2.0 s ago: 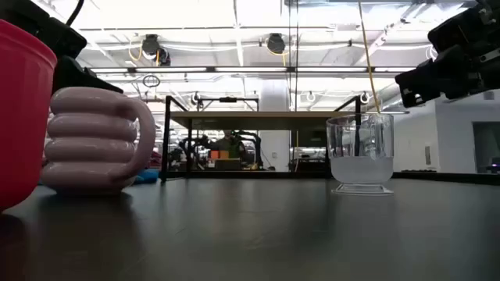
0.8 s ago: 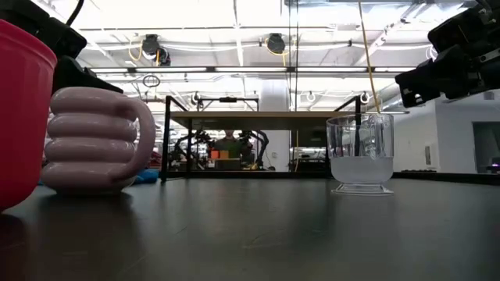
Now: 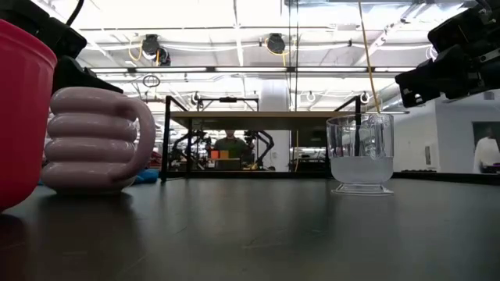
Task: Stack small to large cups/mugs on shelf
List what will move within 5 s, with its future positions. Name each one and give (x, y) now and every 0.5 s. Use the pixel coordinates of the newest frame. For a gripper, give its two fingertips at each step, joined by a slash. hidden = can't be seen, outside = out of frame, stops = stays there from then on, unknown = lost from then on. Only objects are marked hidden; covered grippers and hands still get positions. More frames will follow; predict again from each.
left gripper: (123, 91)/(119, 94) (123, 91)/(119, 94) (123, 91)/(119, 94) (123, 91)/(119, 94) (123, 91)/(119, 94) (123, 91)/(119, 94) (123, 91)/(119, 94) (123, 91)/(119, 93) (120, 74)/(117, 77) (122, 56)/(119, 60) (120, 35)/(117, 39)

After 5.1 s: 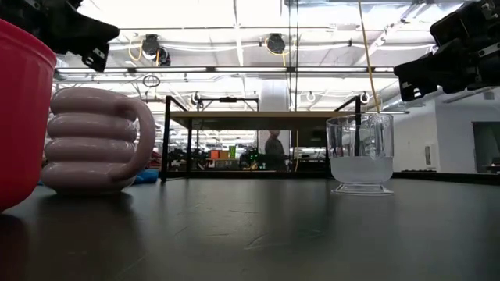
left gripper: (119, 30)/(116, 35) (135, 47)/(134, 51) (126, 43)/(130, 45) (119, 59)/(133, 50) (105, 77)/(134, 57) (107, 86)/(137, 63) (110, 89)/(136, 67) (116, 88)/(138, 66) (120, 91)/(138, 66) (133, 72)/(145, 49) (114, 76)/(135, 92)
right gripper: (394, 69)/(396, 73) (394, 69)/(396, 73) (394, 69)/(396, 74) (394, 70)/(396, 74) (394, 72)/(396, 76) (394, 72)/(396, 76) (394, 72)/(396, 76) (394, 73)/(396, 77) (395, 76)/(397, 80) stops

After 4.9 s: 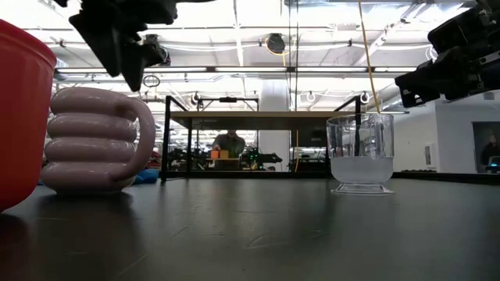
left gripper: (114, 76)/(135, 91) (113, 76)/(137, 93) (102, 86)/(129, 98) (101, 94)/(127, 102) (99, 101)/(124, 107) (105, 99)/(128, 105) (114, 101)/(127, 105) (118, 102)/(125, 105) (118, 102)/(125, 105) (112, 113)/(119, 115) (115, 111)/(122, 114)

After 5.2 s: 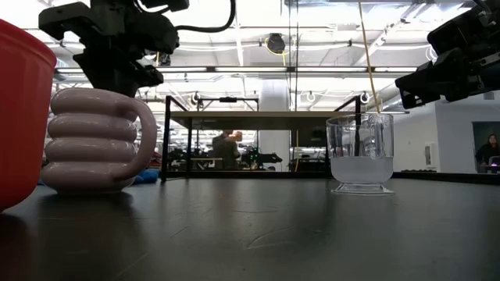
pink ribbed mug: (97, 140) (91, 134) (119, 103) (180, 55) (205, 52) (212, 56) (210, 57) (208, 71) (208, 73) (205, 77) (204, 84)
left gripper: (116, 109)/(123, 112) (119, 106)/(126, 109) (137, 78)/(144, 80) (171, 35)/(177, 37) (191, 36)/(196, 37) (200, 42)/(204, 43) (200, 45)/(204, 46) (201, 59)/(205, 60) (201, 61)/(206, 62) (199, 64)/(203, 65) (199, 71)/(203, 71)
right gripper: (395, 80)/(397, 84) (395, 80)/(397, 84) (395, 80)/(397, 84) (395, 80)/(397, 84) (394, 79)/(397, 83) (394, 78)/(396, 82) (393, 75)/(396, 79) (393, 70)/(395, 74) stops

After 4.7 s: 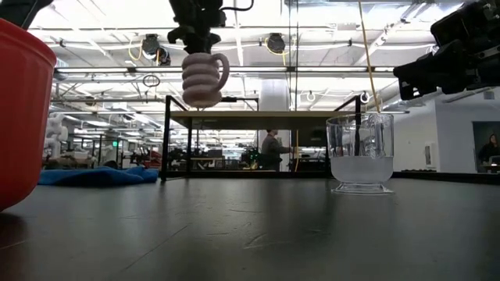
pink ribbed mug: (204, 80) (204, 86) (205, 87) (207, 87) (207, 87) (205, 87) (206, 87) (209, 87) stops
left gripper: (198, 67)/(203, 68) (199, 73)/(204, 74) (200, 75)/(205, 76) (202, 76)/(207, 76) (203, 76)/(208, 76) (201, 75)/(205, 76) (202, 74)/(207, 75) (204, 75)/(208, 76) (204, 78)/(209, 79) stops

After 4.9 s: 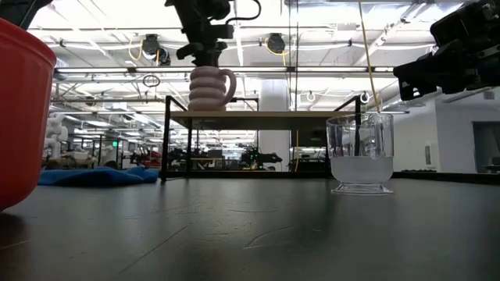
left gripper: (205, 80)/(210, 81) (203, 80)/(210, 80) (204, 78)/(213, 78) (205, 73)/(215, 72) (207, 56)/(214, 54) (210, 38)/(214, 37) (209, 26)/(210, 24) (194, 33)/(193, 34) (179, 41)/(176, 43) (175, 41)/(172, 43) (174, 40)/(172, 42)

